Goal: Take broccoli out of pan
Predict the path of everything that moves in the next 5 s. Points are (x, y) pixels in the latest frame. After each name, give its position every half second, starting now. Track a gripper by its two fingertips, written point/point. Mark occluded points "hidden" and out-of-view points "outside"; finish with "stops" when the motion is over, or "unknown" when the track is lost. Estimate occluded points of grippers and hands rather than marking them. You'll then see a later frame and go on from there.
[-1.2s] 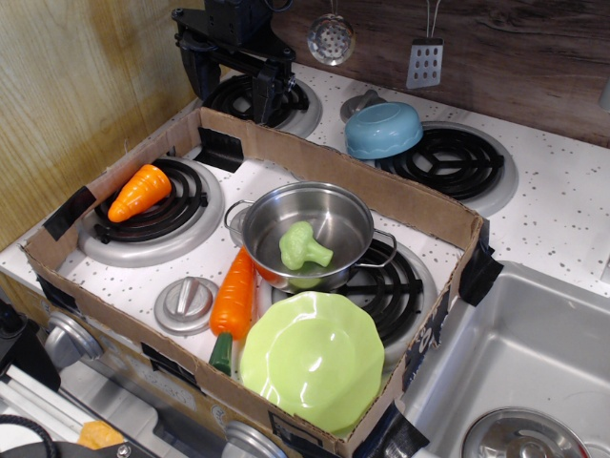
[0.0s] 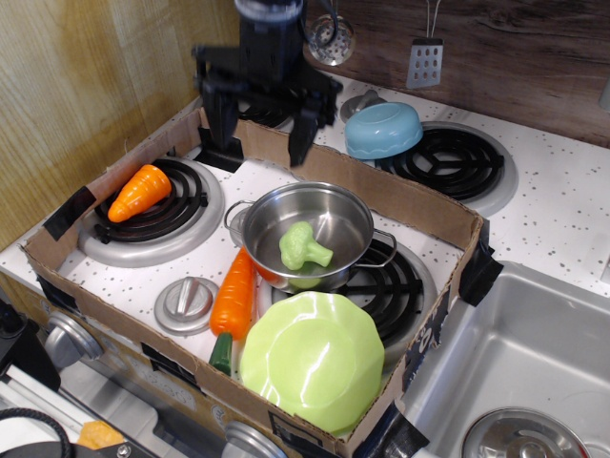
green toy broccoli: (303, 247) (303, 247) (303, 247) (308, 248) (316, 250) (315, 248) (303, 230) (291, 213) (257, 193) (215, 197) (173, 201)
black robot gripper: (222, 148)/(295, 166) (242, 181)/(316, 199) (262, 214)/(337, 231) (275, 234)/(349, 250) (284, 246)/(356, 259) (283, 254)/(351, 264) (273, 238)/(338, 248) (263, 222)/(324, 233) (229, 201)/(290, 212) (188, 190)/(243, 203) (148, 178)/(196, 194)

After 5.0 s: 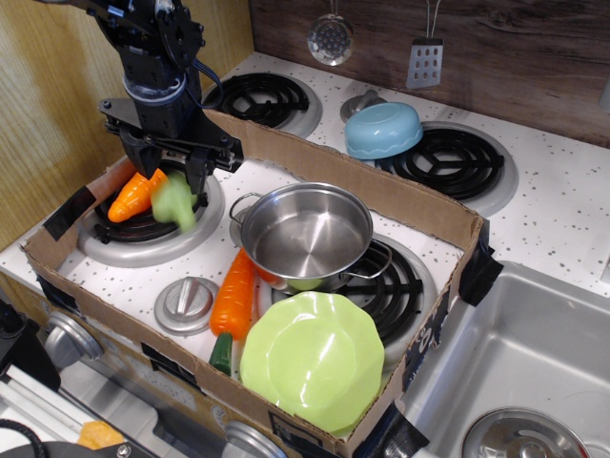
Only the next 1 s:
green toy broccoli: (173, 201) (215, 239) (213, 240)
black robot gripper: (148, 178)/(196, 194) (135, 175)/(192, 199) (134, 157)/(198, 184)

